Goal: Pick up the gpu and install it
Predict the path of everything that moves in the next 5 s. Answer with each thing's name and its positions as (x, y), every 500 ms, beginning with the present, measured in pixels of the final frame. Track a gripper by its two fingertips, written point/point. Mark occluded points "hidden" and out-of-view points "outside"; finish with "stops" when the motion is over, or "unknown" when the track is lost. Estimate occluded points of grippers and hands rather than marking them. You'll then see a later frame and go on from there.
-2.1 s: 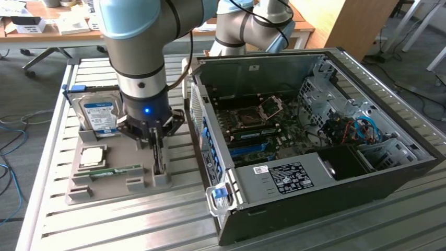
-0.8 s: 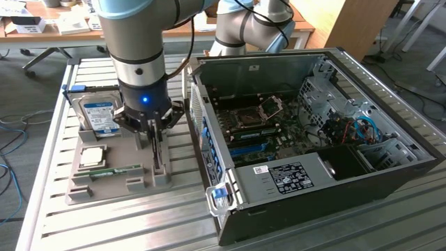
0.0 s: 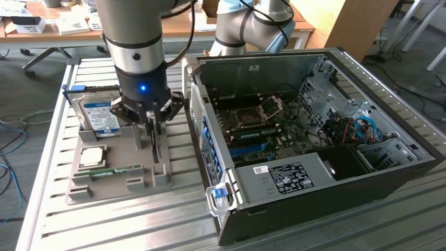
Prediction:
graphics card: (155, 134) (154, 128) (153, 122) (152, 115) (151, 107) (150, 100) (149, 93) (147, 85) (146, 78) (145, 73) (146, 70)
gripper: (159, 133)/(151, 134) (158, 127)/(150, 129) (157, 121)/(149, 122) (156, 114)/(148, 116) (155, 108)/(147, 109) (154, 100)/(145, 101) (153, 93)/(144, 94) (152, 86)/(142, 87) (151, 79)/(141, 80) (150, 74)/(140, 75) (150, 72)/(140, 72)

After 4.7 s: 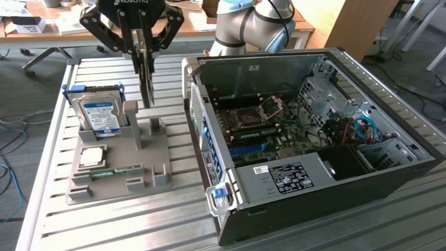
graphics card: (145, 70) (147, 70) (148, 70) (150, 69) (155, 69) (161, 68) (167, 68) (175, 67) (184, 67) (192, 66) (202, 66)
gripper: (150, 72)/(140, 73) (150, 71)/(140, 72) (151, 71)/(140, 72) (154, 71)/(144, 72) (159, 71)/(149, 72) (165, 70)/(155, 71) (170, 70)/(161, 71) (177, 69)/(168, 70) (185, 68)/(176, 69) (194, 68)/(184, 68) (203, 67)/(194, 68)

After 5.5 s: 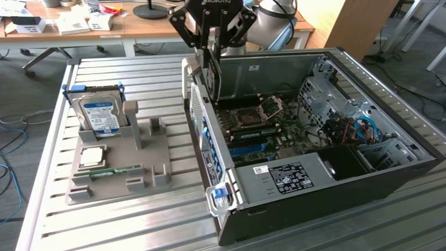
graphics card: (211, 66) (222, 65) (233, 64) (244, 64) (254, 63) (264, 63) (273, 62) (282, 62) (291, 61) (298, 61) (305, 60)
gripper: (214, 66)/(205, 67) (225, 65)/(217, 66) (236, 64)/(228, 65) (246, 63)/(238, 64) (257, 62)/(249, 63) (267, 61)/(259, 62) (277, 60)/(270, 61) (286, 60)/(279, 60) (294, 59)/(287, 60) (302, 58)/(294, 59) (308, 58)/(301, 58)

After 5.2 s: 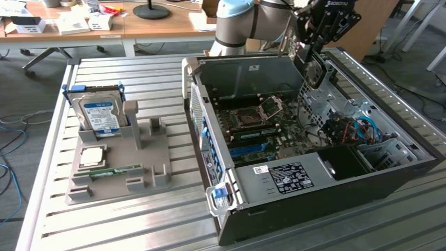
graphics card: (308, 60) (314, 59) (317, 59) (320, 59) stops
gripper: (311, 58)/(304, 58) (318, 57)/(311, 57) (322, 57)/(315, 57) (322, 57)/(316, 57) (326, 56)/(319, 57) stops

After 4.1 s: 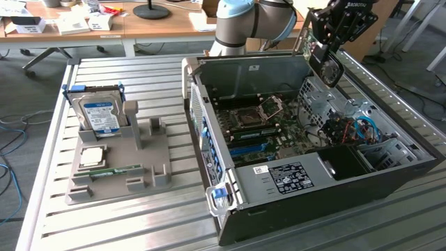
graphics card: (323, 59) (322, 59) (321, 59) (320, 59) (319, 59) (317, 60) (316, 60) (315, 60) stops

